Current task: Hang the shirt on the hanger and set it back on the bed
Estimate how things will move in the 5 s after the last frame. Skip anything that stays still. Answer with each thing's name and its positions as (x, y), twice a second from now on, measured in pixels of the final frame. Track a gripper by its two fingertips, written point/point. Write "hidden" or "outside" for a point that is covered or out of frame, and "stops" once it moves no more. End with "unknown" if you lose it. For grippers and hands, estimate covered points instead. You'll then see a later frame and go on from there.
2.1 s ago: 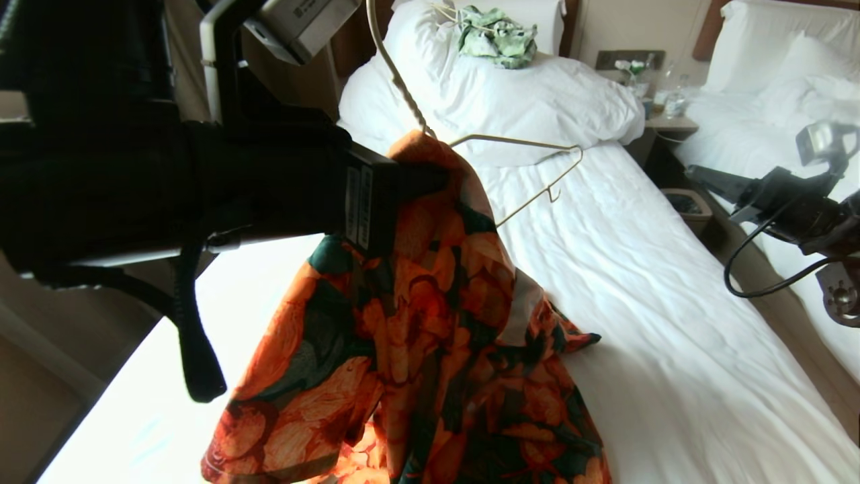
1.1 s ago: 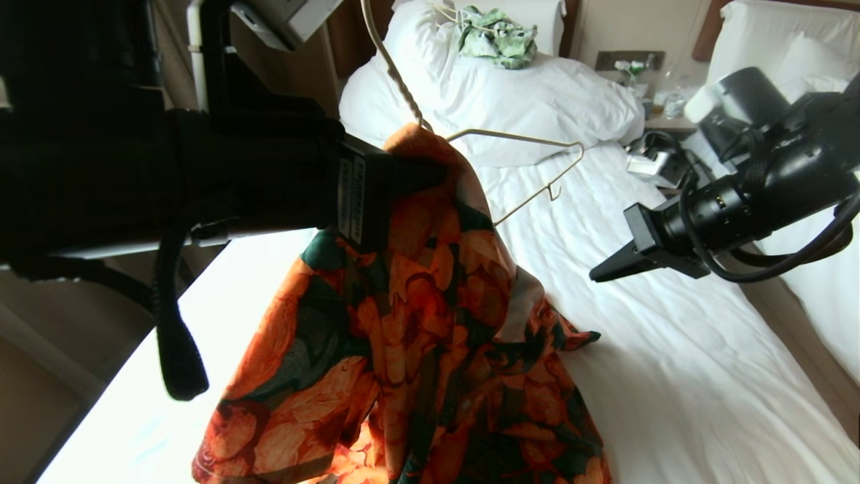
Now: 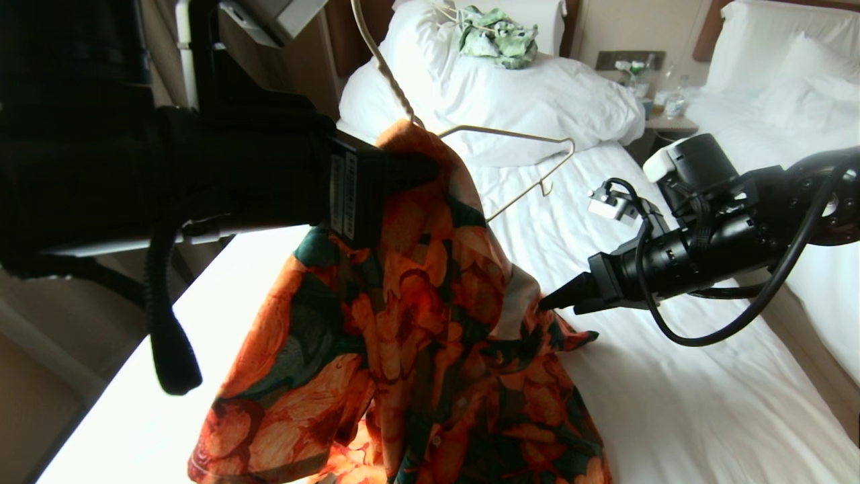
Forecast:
orange floral shirt: (404, 346) (404, 346) (403, 346) (402, 354) (410, 371) (429, 380) (447, 386) (462, 385) (478, 383) (492, 381) (503, 374)
cream wire hanger: (430, 157) (430, 159) (427, 157) (424, 176) (421, 209) (431, 237) (442, 258) (457, 267) (477, 274) (500, 272) (521, 258)
robot's left gripper: (426, 170)/(432, 173) (425, 170)/(430, 173) (425, 169)/(430, 172) (419, 187)/(424, 190) (415, 228)/(420, 230) (428, 252)/(433, 255) (436, 282)/(441, 285) (447, 286)/(452, 289) (469, 293)/(474, 296) (498, 283)/(503, 286) (519, 263)/(524, 265)
robot's right gripper: (545, 308)/(580, 311) (522, 283)/(564, 295) (524, 295)/(544, 299) (550, 282)/(551, 282) (570, 263)/(571, 264) (582, 252)/(583, 252) (586, 241)/(587, 242) (594, 228)/(594, 228) (601, 216)/(601, 217) (594, 212)/(595, 213) (586, 206)/(586, 207)

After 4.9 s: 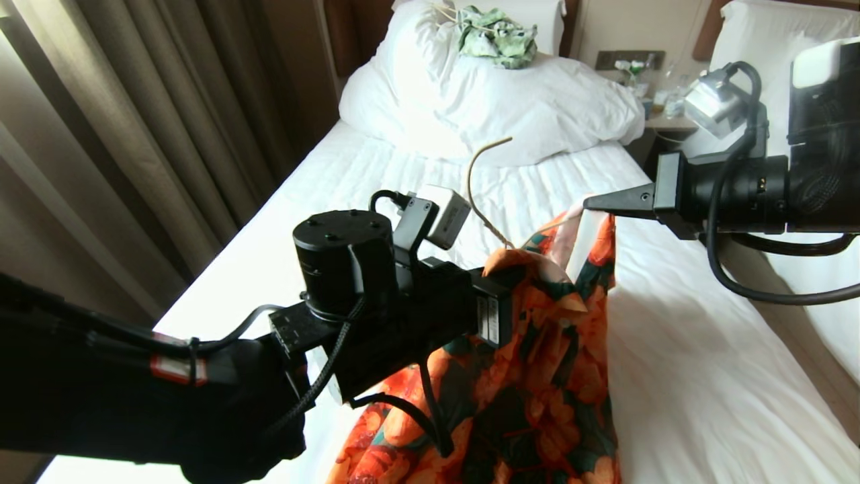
orange floral shirt: (500, 379) (509, 368) (514, 354) (519, 333) (526, 335) (533, 349) (540, 361) (547, 374) (550, 378) (549, 379) (540, 376)
cream wire hanger: (517, 263) (527, 251) (534, 230) (536, 198) (553, 204) (574, 226) (590, 244) (606, 263) (607, 267) (605, 266) (597, 259)
robot's left gripper: (515, 269)/(520, 270) (525, 261)/(530, 263) (540, 242)/(545, 244) (535, 202)/(541, 203) (540, 200)/(546, 201) (585, 252)/(592, 254) (603, 268)/(609, 270) (608, 274)/(615, 276) (608, 275)/(614, 278) (606, 273)/(612, 275) (601, 267)/(608, 269)
robot's right gripper: (589, 206)/(590, 207) (567, 217)/(568, 218) (550, 231)/(551, 231) (574, 202)/(587, 215) (658, 142)/(663, 186) (696, 137)/(696, 137) (682, 243)/(695, 235) (629, 274)/(669, 238) (590, 269)/(644, 217) (571, 272)/(630, 211) (564, 247)/(612, 207)

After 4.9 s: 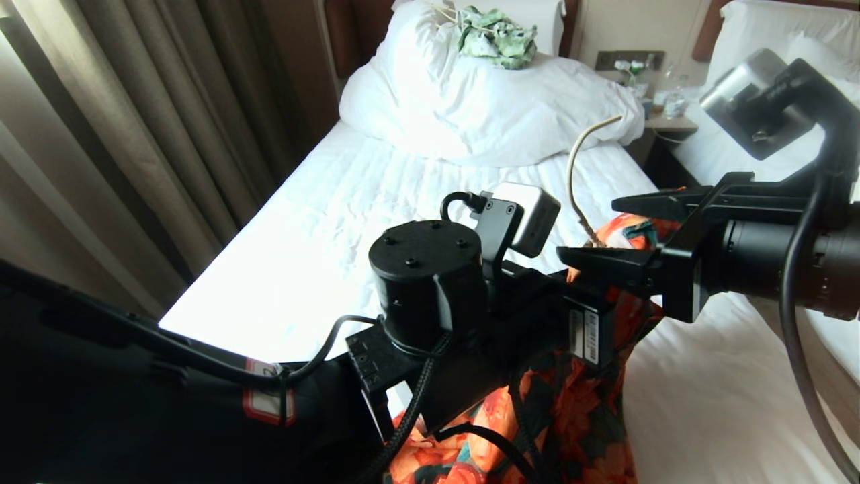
orange floral shirt: (540, 376) (540, 378) (543, 384) (535, 384) (521, 380) (516, 373) (527, 358) (543, 338) (570, 327) (593, 323) (594, 323)
cream wire hanger: (599, 261) (590, 254) (592, 254) (592, 251) (591, 244) (597, 232) (615, 214) (633, 189) (652, 173) (665, 166) (663, 164)
robot's left gripper: (603, 268)/(609, 270) (598, 269)/(605, 271) (582, 276)/(588, 280) (567, 284)/(576, 289) (535, 267)/(599, 306) (497, 238)/(563, 275) (405, 208)/(406, 209) (338, 213)/(339, 214) (309, 211)/(310, 212) (308, 225)/(309, 225) (308, 227)/(309, 227)
robot's right gripper: (562, 252)/(617, 206) (583, 222)/(585, 221) (591, 208)/(592, 208) (595, 200)/(596, 200) (601, 195)/(603, 194) (623, 177)/(624, 176) (656, 152)/(658, 151) (686, 117)/(688, 117) (704, 101)/(705, 101) (715, 95)/(717, 95) (705, 100)/(707, 100)

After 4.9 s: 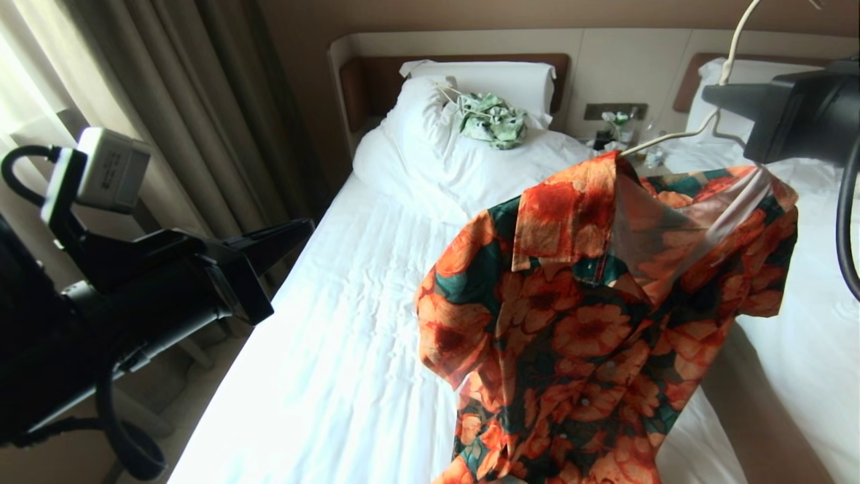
orange floral shirt: (595, 323) (589, 323) (581, 305) (573, 286) stops
cream wire hanger: (665, 164) (658, 164) (644, 152) (630, 139) (625, 135) stops
robot's left gripper: (309, 228)/(310, 228) (307, 225)/(308, 226) (319, 243)/(320, 244) (377, 229)/(388, 233) (370, 236)/(409, 252) (397, 226)/(445, 247) (409, 225)/(461, 246) (431, 230)/(443, 235) (432, 241)/(433, 241) (423, 253)/(423, 253) (408, 246)/(424, 251)
robot's right gripper: (709, 97)/(710, 96) (700, 102)/(701, 102) (702, 49)/(703, 49) (666, 72)/(667, 73) (659, 80)/(660, 80) stops

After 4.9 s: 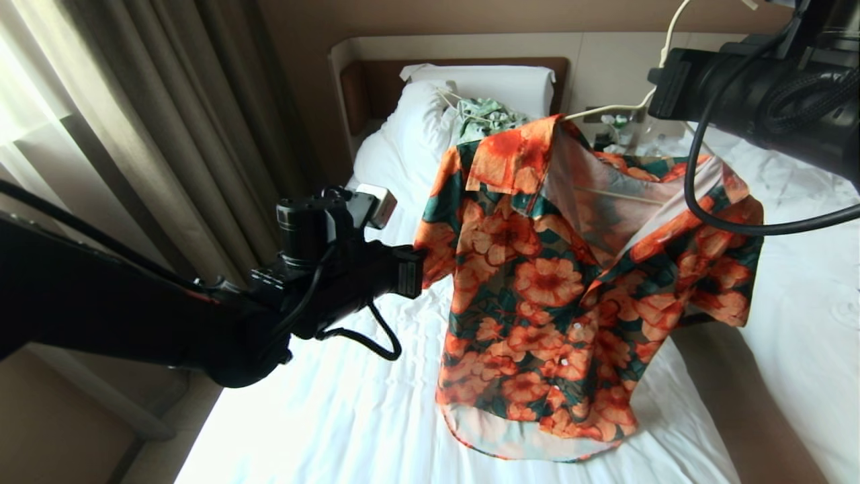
robot's left gripper: (412, 250)/(422, 253) (389, 217)/(431, 228) (404, 202)/(454, 219) (428, 208)/(479, 228) (458, 219)/(461, 220) (449, 217)/(450, 217) (426, 223)/(427, 223) (425, 241)/(426, 241) (427, 241)/(428, 241) (404, 241)/(436, 247) (326, 290)/(356, 295)

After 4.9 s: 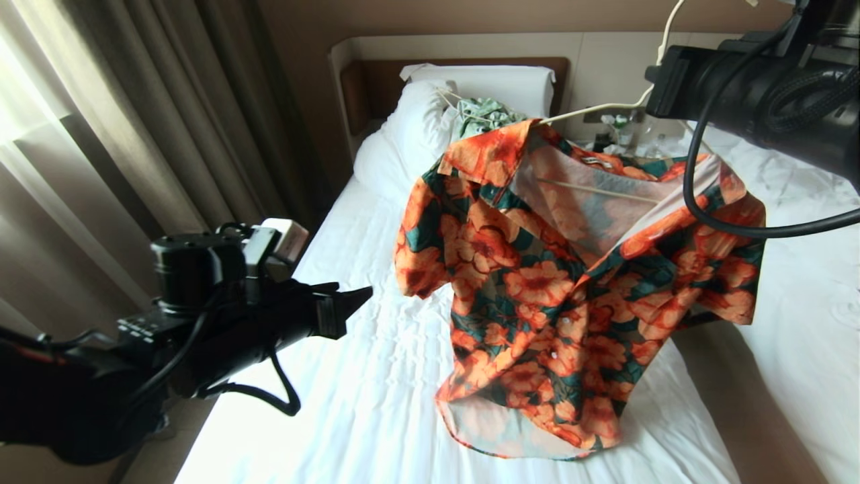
orange floral shirt: (563, 277) (529, 222) (501, 175) (509, 180) (517, 184) (525, 180) (528, 179) (528, 189) (531, 224) (535, 240) (531, 250)
cream wire hanger: (618, 133) (586, 76) (560, 28) (569, 32) (578, 36) (589, 32) (592, 30) (589, 43) (583, 87) (571, 103) (552, 118)
robot's left gripper: (337, 285)/(370, 291) (272, 306)/(274, 306) (243, 305)/(244, 306) (219, 308)/(221, 309) (148, 329)/(149, 329) (93, 358)/(94, 358) (84, 360)/(85, 360) (90, 329)/(92, 329) (171, 254)/(173, 254) (368, 250)/(370, 251) (474, 257)/(476, 257)
robot's right gripper: (653, 77)/(655, 77) outside outside outside outside outside outside outside (615, 21)/(617, 21) (601, 38)/(602, 38) (579, 63)/(581, 63)

